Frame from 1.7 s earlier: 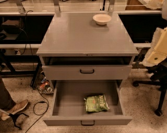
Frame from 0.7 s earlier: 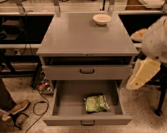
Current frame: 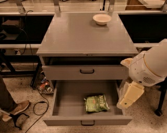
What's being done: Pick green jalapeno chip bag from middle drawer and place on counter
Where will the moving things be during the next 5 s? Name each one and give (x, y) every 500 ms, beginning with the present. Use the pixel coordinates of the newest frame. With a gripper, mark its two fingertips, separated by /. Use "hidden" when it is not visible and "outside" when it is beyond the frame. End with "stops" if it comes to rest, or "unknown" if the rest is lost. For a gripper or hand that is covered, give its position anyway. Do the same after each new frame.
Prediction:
robot gripper with yellow fingers: (119, 106)/(121, 63) (117, 107)/(119, 66) (113, 109)/(116, 72) (109, 110)/(112, 80) (107, 111)/(111, 83) (105, 109)/(109, 83) (102, 107)/(108, 85) (99, 107)/(105, 88) (97, 109)/(103, 92) (96, 111)/(102, 94) (97, 110)/(101, 97)

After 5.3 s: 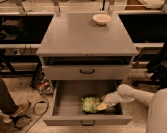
green jalapeno chip bag: (93, 105) (93, 106) (95, 104) (98, 101) (99, 100) (104, 95) (112, 89) (115, 83) (121, 68) (125, 54) (122, 43)
robot gripper with yellow fingers: (97, 109)/(100, 98) (98, 106)/(99, 102) (101, 102)/(101, 100) (104, 98)/(105, 95) (106, 96)/(106, 93) (112, 92)/(112, 89) (122, 85)/(122, 83) (124, 80)/(125, 77) (132, 66)/(134, 62) (136, 52)/(138, 48) (133, 40)/(135, 36)

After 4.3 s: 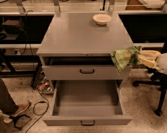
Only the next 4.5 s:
green jalapeno chip bag: (126, 58) (123, 47) (120, 35) (114, 26) (105, 22) (100, 24) (97, 25) (97, 25) (97, 27) (98, 30)
robot gripper with yellow fingers: (137, 56)/(139, 52) (134, 44)/(136, 40) (131, 32)/(133, 29) (126, 23)/(128, 19) (116, 18)/(118, 14) (109, 19)/(110, 16) (106, 20)/(108, 17) (106, 20)/(107, 17) (104, 24)/(110, 15) (102, 31)/(114, 11)

